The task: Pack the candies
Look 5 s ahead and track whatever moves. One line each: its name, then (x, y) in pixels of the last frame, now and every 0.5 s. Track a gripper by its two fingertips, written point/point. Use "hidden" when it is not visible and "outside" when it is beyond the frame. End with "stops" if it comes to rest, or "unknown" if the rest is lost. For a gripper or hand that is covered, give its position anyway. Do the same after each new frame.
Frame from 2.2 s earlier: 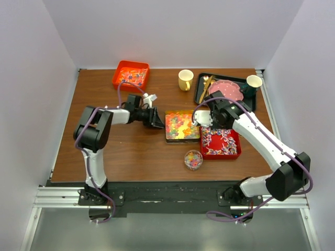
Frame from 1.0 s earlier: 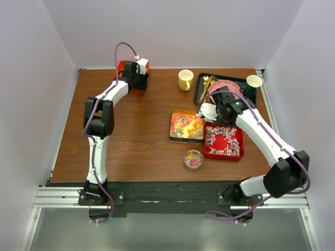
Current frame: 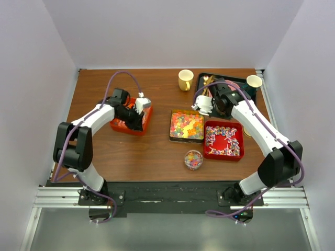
orange tray of lollipops: (131, 117) (131, 123) (136, 122) (146, 122) (149, 124) stops
metal scoop: (207, 110) (205, 107) (204, 106) (204, 106) (204, 108) (200, 111) (180, 117) (166, 120) (162, 119) (166, 117) (167, 118)
robot's left gripper: (142, 129)/(143, 130) (134, 143)/(135, 146) (143, 137)/(144, 139) (141, 139)/(141, 139) (136, 141)/(136, 141) (138, 140)/(138, 144) (143, 111)/(147, 115) (151, 116)/(152, 116) stops
robot's right gripper: (228, 115)/(228, 114) (224, 110)/(224, 109) (223, 110)/(224, 109) (223, 111)/(224, 109) (222, 111)/(222, 110) (217, 114)/(217, 113) (195, 118)/(195, 116) (183, 118)/(183, 117) (178, 116)/(178, 115) (188, 111)/(190, 100) (180, 120)/(180, 109)

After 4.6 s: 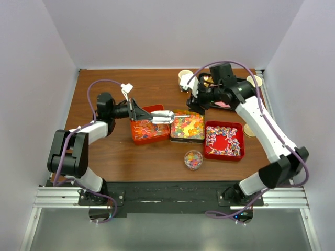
orange tray of lollipops: (150, 124) (150, 124) (150, 124) (150, 124) (150, 124) (150, 124) (151, 124) (152, 124) (152, 123) (159, 121) (165, 119)
gold tin of gummy candies: (187, 125) (187, 125) (187, 125) (187, 125) (187, 125) (187, 125) (188, 125) (189, 125) (190, 126) (195, 126) (200, 127)
red tray of swirl lollipops: (224, 141) (224, 141) (224, 141) (224, 141) (224, 141) (224, 141) (225, 141) (225, 141) (226, 141) (232, 142) (236, 143)
metal scoop: (167, 117) (167, 118) (167, 118) (165, 119) (161, 112) (156, 119) (155, 129) (148, 132) (150, 132) (157, 126) (162, 118)
round gold lid: (251, 130) hidden hidden hidden hidden (251, 130) (252, 130) (252, 130) (252, 130) (255, 129) (259, 129)
robot's left gripper: (153, 117)/(153, 117) (153, 117)/(153, 117) (153, 117)/(153, 117) (150, 118)/(150, 118) (124, 133)/(129, 125) (127, 148)/(130, 133) (135, 147)/(135, 144) (136, 143)/(137, 143) (135, 144)/(136, 142) (125, 139)/(128, 132) (121, 135)/(125, 128)
robot's right gripper: (187, 110)/(190, 99) (179, 121)/(179, 110) (178, 119)/(178, 113) (177, 118)/(177, 117) (173, 104)/(172, 103) (164, 103)/(163, 102) (161, 111)/(160, 110) (154, 120)/(153, 120) (162, 127)/(161, 126) (168, 125)/(168, 124) (175, 118)/(175, 117)

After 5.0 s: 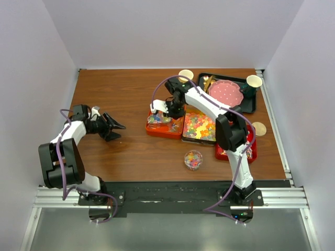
metal scoop: (162, 118) (173, 115) (189, 131) (202, 145) (202, 152) (202, 153) (202, 155) (200, 159) (191, 134) (177, 119) (186, 115)
robot's left gripper: (121, 135)/(125, 128) (121, 132)/(125, 125) (119, 127)/(123, 121) (119, 123)/(124, 119) (119, 122)/(123, 118) (119, 123)/(124, 118) (119, 122)/(124, 117) (119, 122)/(124, 117) (120, 123)/(124, 118) stops
robot's right gripper: (175, 118)/(175, 117) (186, 119)/(185, 118) (207, 132)/(207, 131) (219, 139)/(218, 138) (222, 140)/(222, 138) (223, 139)/(222, 138) (222, 142)/(222, 141) (222, 156)/(222, 155) (209, 128)/(209, 127) (200, 109)/(199, 108) (201, 105)/(200, 103)

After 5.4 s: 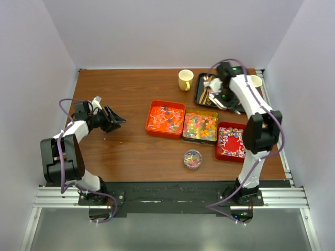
metal scoop: (220, 103) (221, 107) (155, 125) (140, 143) (138, 146) stops
robot's left gripper: (120, 126)/(125, 121) (126, 126)/(130, 123) (88, 111)/(96, 102) (77, 116)/(81, 104) (85, 107)/(91, 96) (121, 103)/(133, 103) (127, 111)/(138, 110) (126, 114)/(138, 115) (125, 116)/(137, 117) stops
robot's right gripper: (232, 111)/(232, 111) (230, 119)/(231, 118) (170, 130)/(170, 129) (151, 149)/(151, 148) (154, 146)/(156, 131) (223, 107)/(238, 103) (250, 117)/(268, 119) (250, 123)/(266, 127) (249, 122)/(265, 126) (249, 123)/(266, 128) (252, 123)/(269, 127)

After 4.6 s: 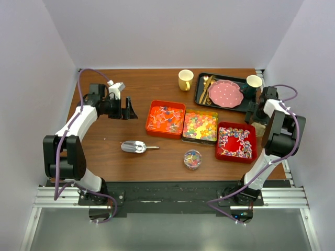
round gold lid: (259, 129) (259, 129) (259, 129) (259, 129) (259, 130) (236, 125) (213, 120) (194, 140) (195, 153) (195, 156) (194, 159)
robot's left gripper: (125, 116)/(137, 117) (125, 116)/(137, 117) (125, 117)/(137, 118) (126, 116)/(138, 117) (126, 116)/(138, 117) (126, 117)/(138, 117) (124, 117)/(136, 119) (107, 116)/(123, 117) (102, 118)/(118, 119) stops
robot's right gripper: (249, 123)/(266, 127) (252, 123)/(269, 127) (251, 124)/(267, 128) (250, 126)/(266, 131) (251, 126)/(265, 131) (249, 117)/(264, 120) (208, 115)/(221, 109) (186, 147)/(189, 132) (192, 160)/(191, 144) (194, 163)/(192, 147) (193, 165)/(191, 150)

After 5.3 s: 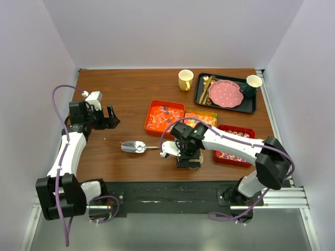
robot's left gripper: (103, 121)/(119, 121) (109, 120)/(123, 121) (153, 139)/(161, 154) (169, 161)/(174, 179) (187, 158)/(192, 174) (195, 154)/(201, 170) (194, 153)/(199, 168) stops
robot's right gripper: (193, 166)/(191, 150) (194, 168)/(192, 150) (192, 148)/(198, 128) (198, 125)/(212, 112) (209, 149)/(216, 134) (216, 165)/(214, 148) (201, 167)/(197, 150) (197, 165)/(193, 147) (198, 165)/(196, 148) (210, 172)/(210, 155) (199, 159)/(198, 143)

